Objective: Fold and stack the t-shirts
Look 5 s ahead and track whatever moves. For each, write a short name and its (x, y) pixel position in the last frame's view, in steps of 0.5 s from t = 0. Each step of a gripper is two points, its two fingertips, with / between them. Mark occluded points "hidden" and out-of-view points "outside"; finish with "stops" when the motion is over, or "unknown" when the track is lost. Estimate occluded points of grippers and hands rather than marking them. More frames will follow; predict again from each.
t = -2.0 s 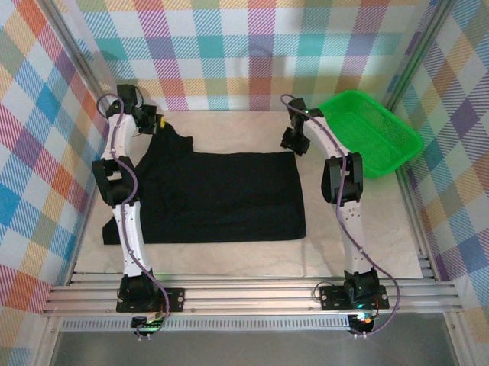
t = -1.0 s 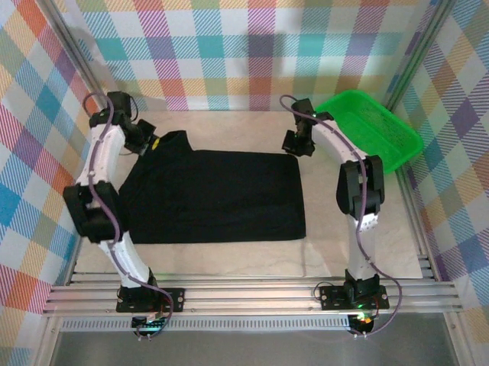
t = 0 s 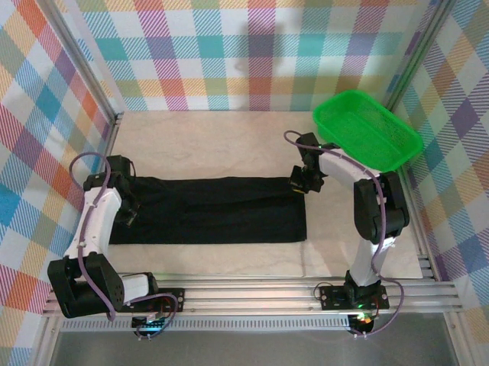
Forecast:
black t-shirt: (208, 211) (209, 213) (209, 213) (209, 213) (210, 213) (214, 207) (220, 198) (222, 194) stops
robot's left gripper: (134, 216)/(134, 215) (134, 229)/(134, 228) (128, 226)/(134, 212) (125, 196)/(130, 185) (125, 192)/(131, 183) (128, 192)/(129, 192) (134, 182)/(143, 172) (142, 203)/(148, 195) (149, 214)/(152, 208) (160, 215)/(163, 210) (148, 213)/(152, 210)
robot's right gripper: (298, 189)/(298, 189) (302, 195)/(302, 195) (299, 193)/(307, 196) (285, 190)/(288, 192) (283, 187)/(289, 190) (286, 184)/(293, 187) (293, 164)/(302, 168) (280, 168)/(291, 172) (275, 179)/(284, 181) (275, 182)/(284, 185) (287, 189)/(296, 191)

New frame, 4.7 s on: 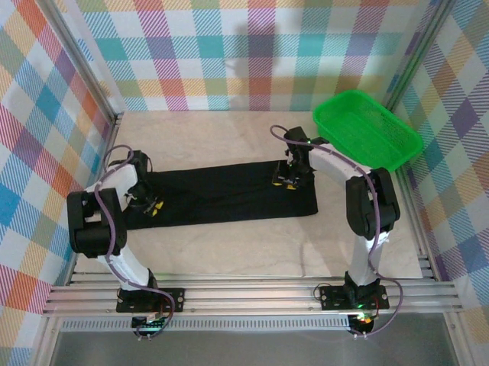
black t-shirt: (222, 194) (222, 194) (223, 194) (226, 193) (236, 192) (242, 190) stops
robot's left gripper: (155, 212)/(158, 208) (147, 212)/(151, 209) (143, 193)/(149, 187) (165, 204)/(168, 200) (181, 165)/(184, 162) (233, 136)/(237, 130) (219, 116)/(228, 104) (189, 240)/(198, 234) (192, 257)/(202, 250) (200, 260)/(208, 256) (206, 258)/(207, 258)
robot's right gripper: (278, 183)/(287, 186) (290, 187)/(299, 190) (294, 167)/(303, 170) (294, 177)/(300, 178) (290, 230)/(298, 232) (249, 246)/(258, 249) (259, 219)/(271, 226) (271, 245)/(281, 250) (267, 255)/(277, 258) (261, 256)/(273, 260) (262, 257)/(264, 258)

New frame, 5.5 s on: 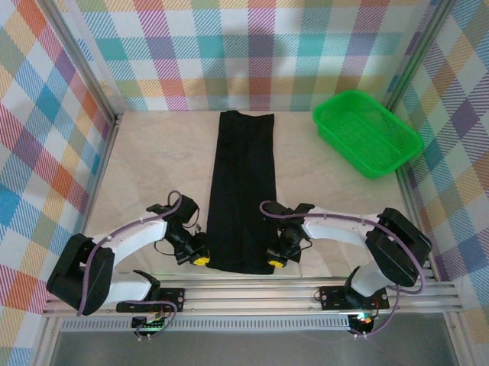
black t-shirt: (244, 194) (244, 191) (244, 170) (244, 165) (244, 162) (244, 161) (244, 160) (246, 159) (247, 157) (248, 136) (245, 188)
robot's left gripper: (206, 262)/(207, 262) (209, 249)/(209, 249) (210, 201)/(210, 201) (214, 176)/(214, 176) (215, 162)/(216, 161) (210, 165)/(220, 156) (205, 205)/(213, 194) (212, 206)/(219, 197) (217, 192)/(217, 192) (220, 148)/(220, 148) (213, 232)/(214, 231)
robot's right gripper: (274, 264)/(274, 264) (276, 259)/(276, 259) (271, 200)/(271, 200) (271, 180)/(271, 180) (270, 170)/(270, 170) (269, 162)/(278, 171) (269, 192)/(281, 202) (265, 199)/(275, 207) (270, 199)/(270, 199) (276, 153)/(276, 153) (276, 228)/(276, 228)

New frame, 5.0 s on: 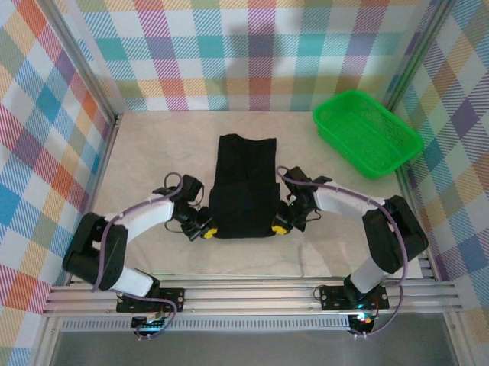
black t-shirt: (245, 188) (244, 183) (244, 178) (246, 173) (246, 173) (245, 172) (214, 161) (161, 140) (149, 136) stops
robot's left gripper: (213, 233)/(213, 232) (208, 227)/(209, 226) (214, 160)/(215, 159) (207, 161)/(217, 149) (252, 211)/(260, 194) (267, 198)/(273, 188) (238, 179)/(238, 178) (179, 154)/(180, 153) (162, 158)/(165, 154) (146, 151)/(161, 128) (130, 199)/(157, 184)
robot's right gripper: (276, 229)/(276, 229) (275, 226)/(275, 227) (276, 163)/(276, 163) (273, 134)/(281, 143) (291, 182)/(299, 193) (298, 185)/(305, 196) (298, 182)/(305, 193) (293, 175)/(300, 186) (291, 170)/(298, 181) (298, 138)/(311, 152) (315, 161)/(340, 172)

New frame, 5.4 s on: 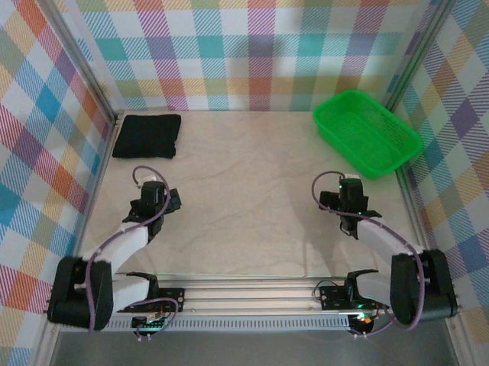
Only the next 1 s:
robot's left gripper: (143, 202)/(169, 194) (144, 189)/(169, 182) (149, 183)/(175, 178)
robot's right gripper: (327, 196)/(354, 199) (328, 175)/(353, 178) (324, 174)/(350, 175)

